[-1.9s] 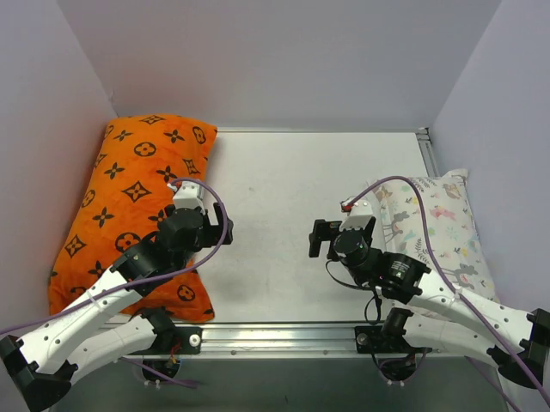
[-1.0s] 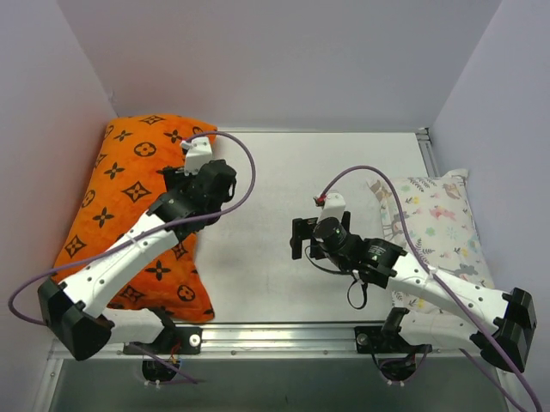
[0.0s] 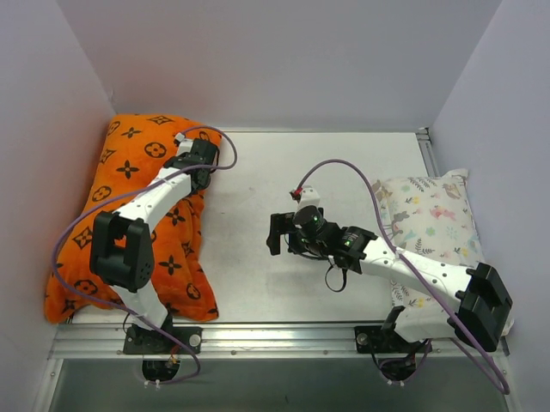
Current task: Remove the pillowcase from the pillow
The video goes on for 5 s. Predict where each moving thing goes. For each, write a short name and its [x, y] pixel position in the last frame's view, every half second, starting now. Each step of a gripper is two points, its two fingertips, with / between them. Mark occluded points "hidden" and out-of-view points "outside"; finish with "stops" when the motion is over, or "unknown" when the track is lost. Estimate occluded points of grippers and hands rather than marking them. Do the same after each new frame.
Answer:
orange patterned pillowcase: [137, 220] [202, 223] [230, 226] [230, 228] [225, 229] [225, 229] [227, 229] [234, 224] [262, 222] [234, 223] [233, 224]
robot's left gripper: [172, 194]/[172, 194] [242, 191]/[242, 191] [248, 202]/[248, 202] [246, 206]/[246, 206] [246, 202]/[274, 219] [252, 233]/[281, 253] [245, 234]/[275, 249] [255, 222]/[255, 222] [235, 167]/[235, 167] [225, 157]/[225, 157] [219, 139]/[248, 138]
robot's right gripper: [268, 242]/[296, 237] [289, 216]/[317, 217] [300, 189]/[322, 201] [305, 189]/[305, 189] [310, 190]/[310, 190] [316, 180]/[316, 180] [324, 177]/[324, 177] [329, 178]/[329, 178] [334, 164]/[335, 164] [290, 176]/[291, 176] [291, 136]/[318, 142]

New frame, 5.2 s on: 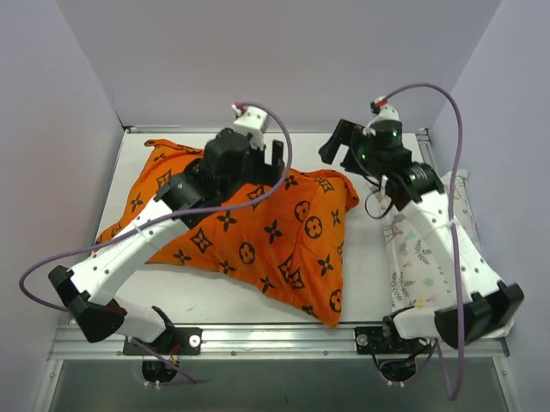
robot's left gripper: [250, 154]/[282, 162] [279, 205]/[307, 221] [285, 210]/[293, 214] [236, 192]/[236, 192] [234, 211]/[234, 211] [239, 211]/[239, 211] [240, 211]/[240, 211] [235, 204]/[235, 204] [241, 203]/[241, 203] [236, 191]/[242, 191] [243, 184]/[253, 185]
robot's right gripper: [320, 150]/[347, 158] [313, 235]/[338, 238] [313, 237]/[313, 237] [331, 230]/[331, 231] [325, 227]/[342, 231] [281, 214]/[310, 209] [275, 218]/[295, 212] [343, 220]/[343, 220] [320, 225]/[320, 225] [312, 220]/[312, 220] [312, 220]/[312, 220]

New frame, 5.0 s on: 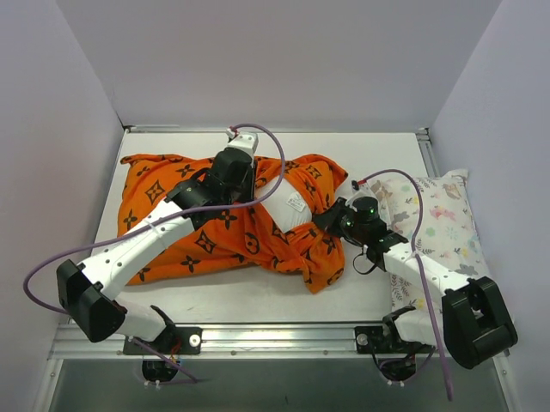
orange patterned pillowcase: [226, 218] [226, 218] [226, 218] [225, 219] [222, 216] [220, 213] [213, 211] [201, 210] [191, 210] stops
plain white pillow: [234, 214] [234, 214] [234, 214] [232, 216] [230, 214] [229, 210] [221, 206] [209, 205] [198, 208] stops
robot's left gripper: [244, 185]/[254, 186] [251, 180]/[274, 186] [282, 192]/[310, 203] [280, 206]/[306, 214] [294, 195]/[294, 195] [289, 181]/[289, 181] [265, 169]/[265, 169] [225, 152]/[225, 152] [257, 180]/[257, 180] stops
robot's right gripper: [312, 221]/[312, 221] [312, 222]/[312, 222] [312, 222]/[312, 222] [313, 221]/[313, 221] [314, 217]/[314, 217] [333, 219]/[333, 219] [333, 213]/[333, 213] [342, 241]/[342, 241] [307, 213]/[326, 217] [267, 217]/[294, 217] [262, 210]/[289, 209]

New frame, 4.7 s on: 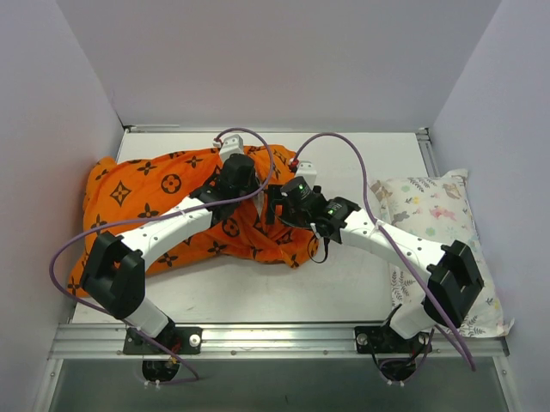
orange patterned pillowcase: [191, 210] [191, 210] [193, 213] [195, 215] [195, 215] [195, 215] [195, 215] [195, 215] [194, 214] [196, 219] [196, 222]
plain white pillow: [198, 208] [198, 208] [202, 210] [205, 212] [205, 213] [205, 213] [205, 213] [205, 212] [206, 210] [205, 221] [206, 224]
robot's left gripper: [258, 180]/[258, 180] [258, 181]/[258, 181] [252, 182]/[252, 182] [269, 188]/[269, 188] [275, 184]/[301, 190] [276, 205]/[305, 213] [280, 214]/[290, 216] [283, 203]/[283, 203] [275, 188]/[275, 188] [268, 238]/[268, 238] [272, 244]/[272, 244]
robot's right gripper: [267, 215]/[294, 214] [262, 207]/[287, 207] [318, 222]/[318, 222] [305, 232]/[305, 232] [304, 232]/[304, 232] [305, 232]/[305, 232] [305, 232]/[305, 232] [305, 227]/[305, 227] [301, 222]/[301, 222] [295, 226]/[299, 228] [294, 222]/[314, 221]

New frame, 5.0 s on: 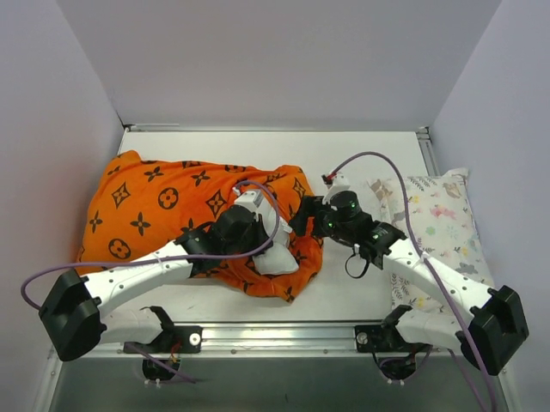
orange patterned pillowcase: [196, 222] [196, 221] [194, 219] [192, 218] [199, 221] [211, 221] [211, 221] [212, 221] [213, 221] [213, 221] [223, 220]
plain white pillow: [206, 224] [209, 222] [214, 220] [223, 217] [233, 217] [239, 219] [239, 219] [240, 220] [240, 220] [244, 216] [247, 214]
robot's left gripper: [272, 244]/[272, 244] [272, 243]/[272, 243] [264, 247]/[264, 247] [270, 239]/[270, 239] [297, 218]/[297, 218] [313, 210]/[333, 214] [267, 188]/[295, 189] [263, 204]/[287, 205] [268, 205]/[290, 206] [254, 197]/[283, 198] [195, 207]/[226, 202]
robot's right gripper: [291, 223]/[311, 221] [297, 209]/[297, 209] [307, 196]/[307, 196] [291, 186]/[293, 187] [330, 159]/[346, 174] [330, 194]/[349, 207] [308, 220]/[327, 225] [305, 241]/[326, 237] [299, 257]/[320, 253] [311, 235]/[312, 235] [315, 225]/[316, 225]

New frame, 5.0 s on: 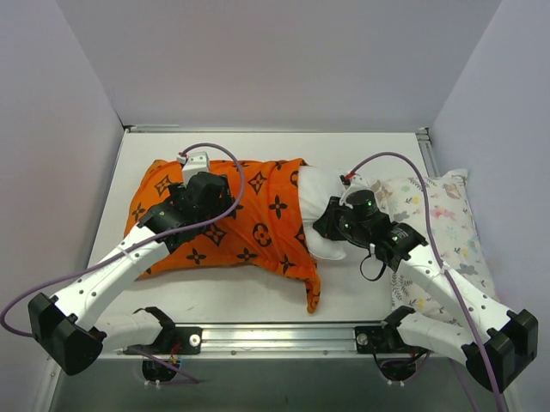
orange patterned pillowcase: [223, 220] [221, 214] [213, 209] [210, 216] [207, 220] [204, 220] [200, 220] [195, 212] [210, 200] [222, 192] [224, 190]
plain white pillow: [247, 214] [247, 209] [270, 194] [268, 200] [262, 206] [257, 206] [256, 205] [252, 205] [259, 207] [265, 206] [268, 204]
robot's left gripper: [195, 207]/[226, 202] [207, 205]/[207, 205] [170, 184]/[170, 184] [172, 189]/[172, 189] [195, 166]/[223, 163] [216, 236]/[248, 239] [207, 246]/[238, 243] [212, 220]/[212, 220] [225, 135]/[225, 135] [271, 158]/[271, 158] [275, 153]/[278, 153]
robot's right gripper: [315, 225]/[316, 225] [316, 215]/[317, 215] [340, 186]/[342, 187] [334, 195]/[336, 196] [318, 214]/[320, 214] [312, 205]/[314, 205] [313, 205]/[315, 205] [312, 200]/[314, 200] [306, 198]/[307, 198] [323, 187]/[348, 197] [343, 185]/[368, 195]

